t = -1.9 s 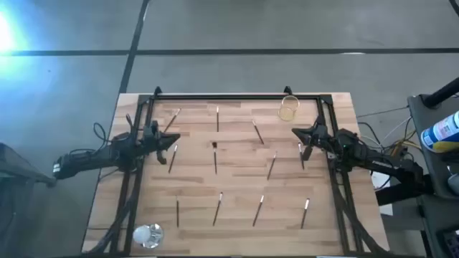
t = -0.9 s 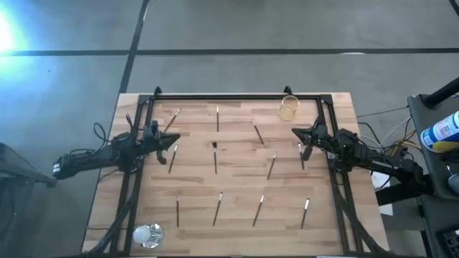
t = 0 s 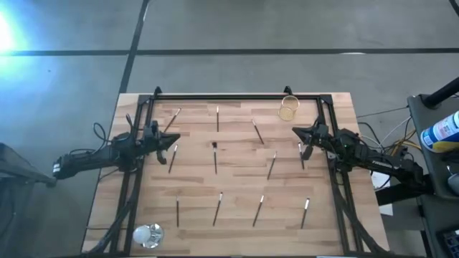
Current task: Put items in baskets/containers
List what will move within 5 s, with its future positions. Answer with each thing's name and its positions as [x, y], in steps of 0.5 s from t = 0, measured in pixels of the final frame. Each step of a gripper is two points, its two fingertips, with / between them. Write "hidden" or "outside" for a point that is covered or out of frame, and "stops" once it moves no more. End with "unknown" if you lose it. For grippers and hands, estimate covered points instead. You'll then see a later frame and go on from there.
black makeup brush with silver band: [301, 156] [301, 156] [301, 156] [301, 156] [301, 156] [301, 156] [297, 152] [283, 137] [280, 115] [290, 107] [288, 107]
robot's right gripper: [293, 129]/[293, 129] [305, 117]/[305, 117] [292, 126]/[292, 126] [299, 143]/[300, 143] [296, 143]/[300, 142] [297, 144]/[300, 144] [295, 144]/[295, 144] [272, 125]/[272, 125] [292, 94]/[292, 94] [297, 87]/[297, 87] [290, 91]/[290, 91]

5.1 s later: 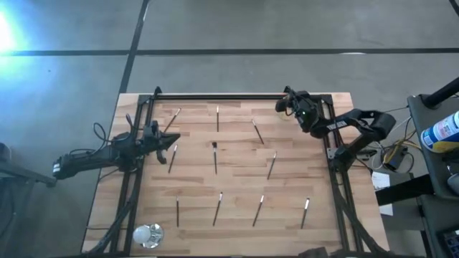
thin black makeup brush: [173, 158] [173, 158] [173, 158] [173, 158] [173, 158] [171, 158] [168, 158] [181, 150] [198, 141] [218, 137] [236, 136]
robot's left gripper: [181, 137]/[181, 137] [179, 132]/[179, 132] [181, 129]/[181, 129] [179, 139]/[180, 139] [176, 145]/[179, 146] [175, 146]/[178, 147] [174, 148]/[174, 148] [179, 135]/[179, 135] [200, 125]/[201, 125] [219, 124]/[219, 124] [240, 125]/[240, 125]
robot's right gripper: [289, 91]/[289, 91] [290, 92]/[294, 91] [282, 99]/[282, 99] [277, 105]/[277, 105] [277, 107]/[277, 107] [277, 108]/[277, 108] [277, 108]/[277, 108] [277, 108]/[277, 108] [269, 117]/[269, 117] [262, 126]/[262, 126] [261, 130]/[262, 126]

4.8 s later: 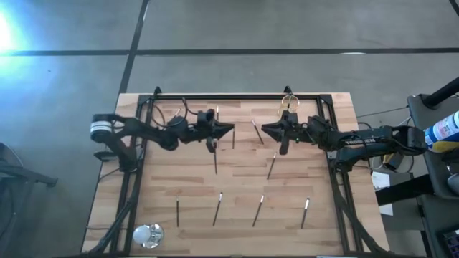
thin black makeup brush: [234, 136] [239, 136] [241, 136] [235, 152] [221, 161] [213, 162] [212, 163] [211, 165] [211, 166] [204, 158] [197, 157]
black makeup brush with wide head: [215, 158] [215, 158] [215, 158] [215, 158] [215, 161] [214, 163] [213, 161] [212, 160] [212, 160] [205, 161] [216, 152]
robot's left gripper: [234, 125]/[234, 125] [240, 124]/[240, 124] [240, 125]/[240, 125] [240, 125]/[240, 125] [232, 127]/[233, 129] [221, 149]/[223, 151] [213, 151]/[216, 154] [212, 149]/[216, 151] [212, 150]/[215, 152] [210, 151]/[211, 151] [209, 145]/[209, 145]
robot's right gripper: [262, 129]/[262, 126] [249, 133]/[250, 128] [240, 132]/[240, 127] [238, 129]/[238, 128] [246, 129]/[246, 129] [248, 138]/[248, 136] stops

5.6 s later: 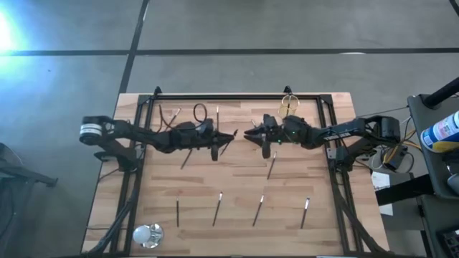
black makeup brush with wide head: [229, 142] [234, 147] [235, 152] [236, 151] [236, 151] [236, 150] [238, 139] [275, 109] [287, 104] stops
robot's left gripper: [234, 136]/[234, 136] [238, 143]/[238, 143] [239, 148]/[239, 148] [239, 147]/[239, 147] [239, 147]/[239, 147] [238, 144]/[237, 147] [222, 136]/[222, 140] [215, 135]/[215, 139] stops
robot's right gripper: [244, 136]/[244, 133] [243, 137]/[242, 129] [247, 148]/[243, 140] [240, 147]/[238, 143] [239, 145]/[239, 144] [240, 144]/[239, 144] [238, 136]/[238, 135] [277, 93]/[278, 92] [292, 87]/[293, 87] [291, 94]/[292, 94] [292, 94]/[296, 93]

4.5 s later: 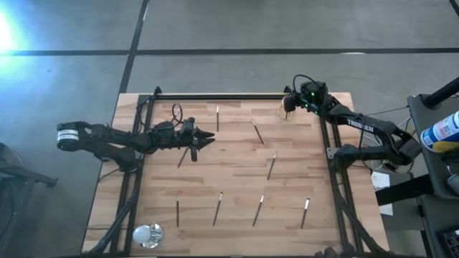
robot's left gripper: [214, 135]/[215, 138] [214, 134]/[215, 137] [213, 136]/[214, 137] [211, 138]/[211, 139] [210, 136]/[211, 138] [210, 136]/[211, 138] [210, 136]/[211, 138] [208, 138]/[209, 140] [207, 139]/[209, 141] [206, 139]/[207, 141] [188, 142]/[192, 144]
robot's right gripper: [291, 94]/[292, 94] [292, 94]/[296, 93] [290, 104]/[290, 104] [287, 110]/[288, 108] [285, 111]/[290, 104] [286, 104]/[286, 103] [293, 91]/[293, 91] [287, 95]/[288, 95] [292, 90]/[296, 87] [290, 96]/[290, 96] [280, 110]/[280, 110]

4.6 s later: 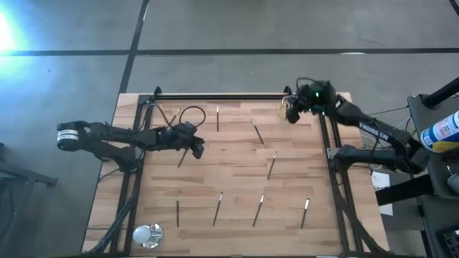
thin black makeup brush: [184, 156] [184, 156] [184, 156] [186, 149] [204, 140] [231, 137] [241, 134] [240, 132] [251, 126] [273, 112] [285, 108]
robot's left gripper: [203, 140]/[204, 141] [187, 143]/[191, 145] [188, 141]/[192, 142] [190, 138]/[190, 138] [214, 123]/[214, 123] [235, 123]/[235, 123] [245, 122]/[245, 122] [245, 122]/[245, 122] [242, 120]/[242, 121] [230, 126]/[230, 128] [227, 128]/[228, 129]
robot's right gripper: [287, 101]/[287, 101] [280, 110]/[280, 109] [279, 110]/[279, 110] [279, 111]/[279, 111] [276, 117]/[276, 117] [260, 131]/[260, 129] [248, 131]/[248, 124] [242, 128]/[242, 126] [247, 125]/[247, 124] [286, 94]/[286, 94] [292, 93]/[293, 92]

